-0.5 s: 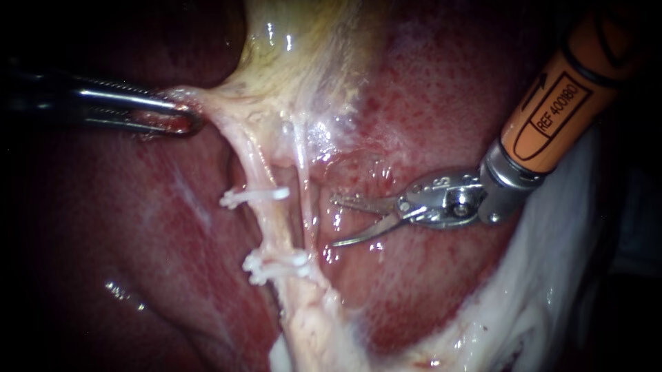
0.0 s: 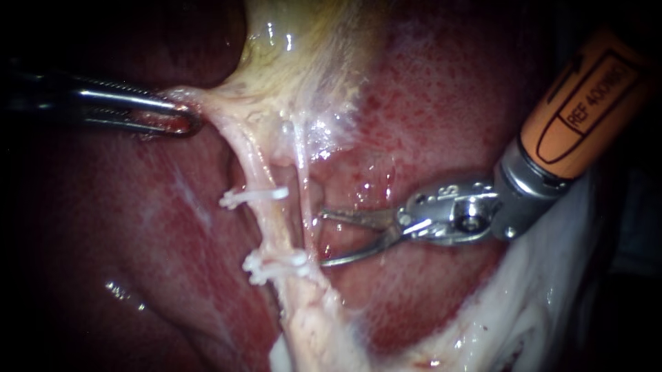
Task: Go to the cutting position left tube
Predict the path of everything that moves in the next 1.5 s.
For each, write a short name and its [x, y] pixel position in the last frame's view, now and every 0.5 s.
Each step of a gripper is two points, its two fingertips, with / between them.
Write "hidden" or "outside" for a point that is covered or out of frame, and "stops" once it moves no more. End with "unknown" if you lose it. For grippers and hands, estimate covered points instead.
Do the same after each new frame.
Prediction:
right gripper: [320, 214]/[321, 265] [286, 209]/[282, 257] [265, 215]/[262, 262] [248, 220]/[245, 267]

